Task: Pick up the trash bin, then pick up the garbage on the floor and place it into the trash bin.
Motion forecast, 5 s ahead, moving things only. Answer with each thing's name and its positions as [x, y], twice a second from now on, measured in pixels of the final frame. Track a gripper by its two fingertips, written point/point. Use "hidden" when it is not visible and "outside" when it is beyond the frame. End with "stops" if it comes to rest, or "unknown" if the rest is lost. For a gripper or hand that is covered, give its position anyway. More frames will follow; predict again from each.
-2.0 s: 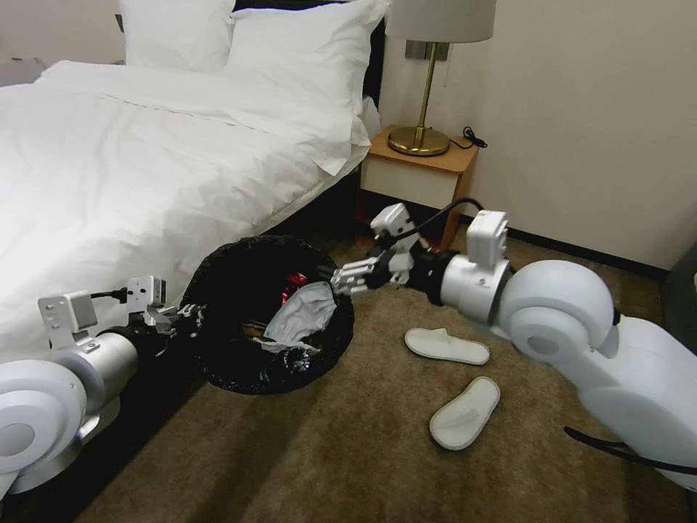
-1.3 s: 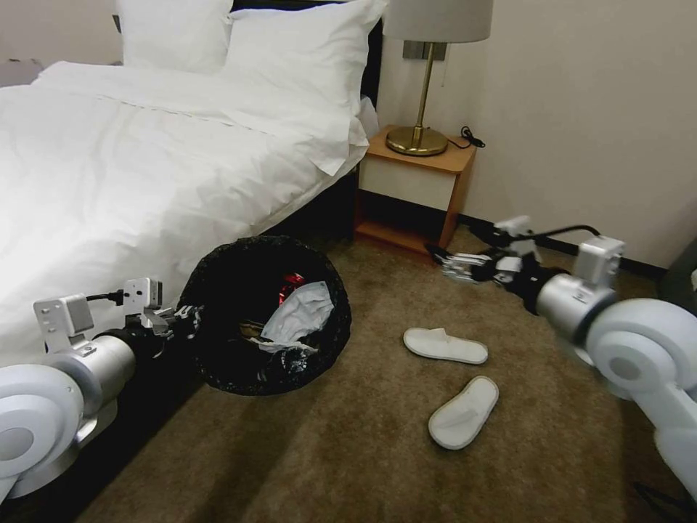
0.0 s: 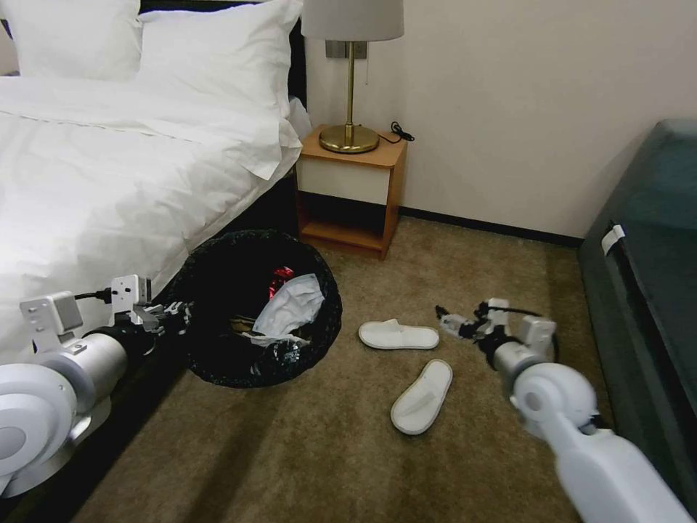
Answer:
trash bin with black liner: [258, 309] [257, 307] [258, 306] [258, 306] [257, 305] [257, 305] [257, 306] [257, 307] [255, 311] [268, 331] [268, 338]
white slipper: [421, 398] [421, 398] [421, 398] [421, 398] [421, 398] [422, 391] [422, 384] [426, 360] [445, 267] [379, 195] [303, 220]
robot's left gripper: [197, 300]/[198, 300] [192, 297]/[193, 296] [197, 298]/[198, 298] [197, 299]/[198, 298] [198, 297]/[199, 297] [197, 297]/[198, 297] [198, 297]/[200, 297] [199, 299]/[200, 299] [197, 302]/[198, 302] [209, 318]/[210, 318] [213, 325]/[214, 325]
robot's right gripper: [480, 310]/[440, 305] [466, 356]/[430, 345] [458, 385]/[423, 375] [449, 399]/[415, 387] [436, 407]/[406, 397] [423, 407]/[411, 403] [416, 403]/[416, 403] [430, 368]/[430, 368] [448, 274]/[448, 274] [403, 203]/[403, 203] [312, 226]/[311, 226]

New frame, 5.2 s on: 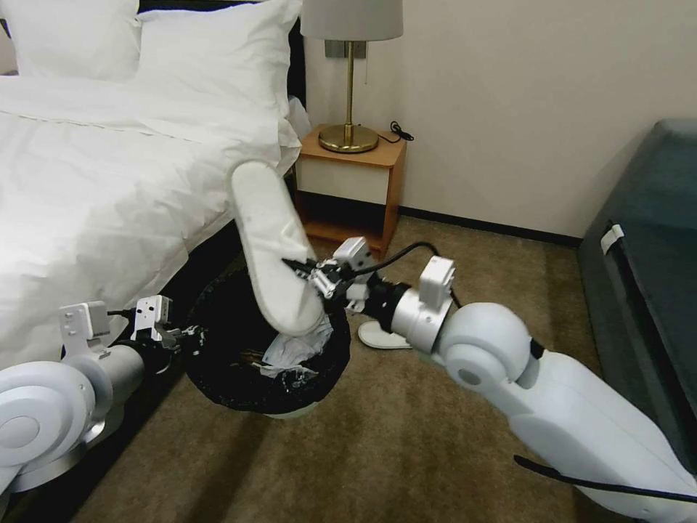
trash bin with black liner: [268, 340] [269, 345] [270, 351] [265, 343] [261, 335] [254, 328] [251, 329] [259, 336] stops
white slipper: [276, 248] [268, 291] [261, 335] [256, 328] [251, 321] [244, 314] [240, 312] [248, 318] stops
white slipper: [399, 336] hidden hidden hidden hidden [399, 336] [398, 337] [398, 347] [401, 365] [404, 386] [408, 412]
robot's left gripper: [211, 328]/[213, 328] [212, 338]/[213, 338] [215, 339]/[216, 339] [213, 337]/[214, 337] [213, 330]/[214, 330] [198, 314]/[199, 314] [195, 308]/[196, 308] [202, 314]/[203, 314] stops
robot's right gripper: [288, 261]/[287, 261] [261, 291]/[261, 291] [269, 283]/[250, 302] [293, 268]/[250, 305] [368, 208]/[322, 219] [478, 244]/[432, 249] [527, 285]/[476, 290] [533, 288]/[481, 294] [528, 297]/[476, 303] [523, 300]/[472, 306] [518, 305]/[469, 311]

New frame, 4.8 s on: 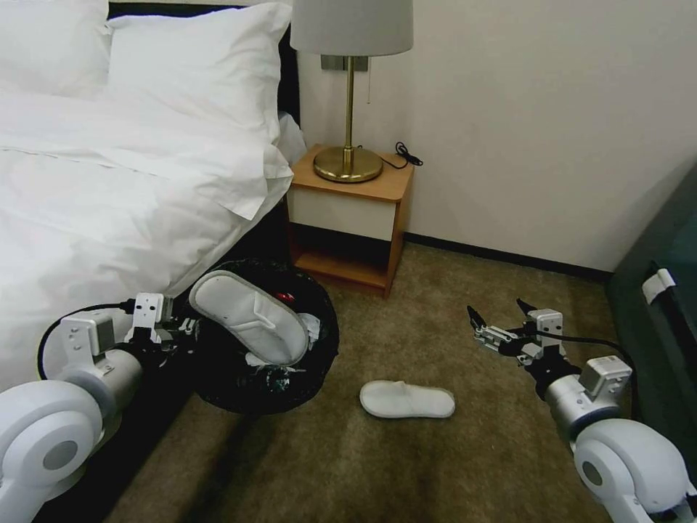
white slipper: [406, 400] [411, 430] [411, 433] [411, 435] [412, 438] [412, 438] [412, 438] [411, 440] [409, 444] [421, 404] [417, 350]
robot's right gripper: [519, 304]/[470, 309] [517, 308]/[467, 314] [484, 336]/[452, 361] [452, 392]/[439, 429] [430, 410]/[419, 445] [427, 409]/[415, 442] [415, 407]/[403, 438] [391, 413]/[385, 428] [386, 427]/[386, 427] [392, 406]/[392, 406] [433, 313]/[433, 313]

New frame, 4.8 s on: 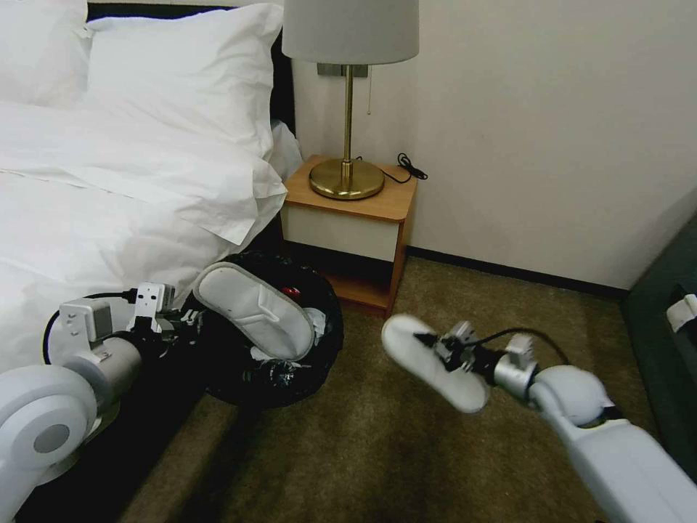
trash bin with black liner: [266, 330] [280, 340] [295, 350] [306, 357] [305, 355] [301, 350] [296, 346] [291, 341] [289, 340] [292, 342] [289, 331]
white slipper: [255, 312] [272, 321] [288, 331] [302, 339] hidden hidden hidden hidden hidden hidden hidden
white slipper: [433, 363] [393, 331] [353, 298] [317, 279] [293, 310] [286, 318] [283, 321] [279, 324] [277, 324] [280, 326] [274, 316]
robot's left gripper: [208, 305]/[209, 305] [221, 312]/[222, 312] [258, 331]/[260, 331] [256, 327]/[257, 328] [254, 326]/[255, 326] [258, 328]/[259, 328] [254, 325]/[256, 325] [237, 315]/[238, 316] [233, 316]/[234, 316] [236, 316]/[237, 316] [230, 307]/[231, 307]
robot's right gripper: [416, 338]/[415, 338] [456, 266]/[456, 266] [409, 194]/[408, 194] [308, 232]/[308, 232] [277, 278]/[277, 278] [273, 254]/[255, 268] [298, 236]/[258, 261] [405, 201]/[363, 211] [520, 232]/[471, 238] [564, 264]/[506, 273] [570, 306]/[508, 322]

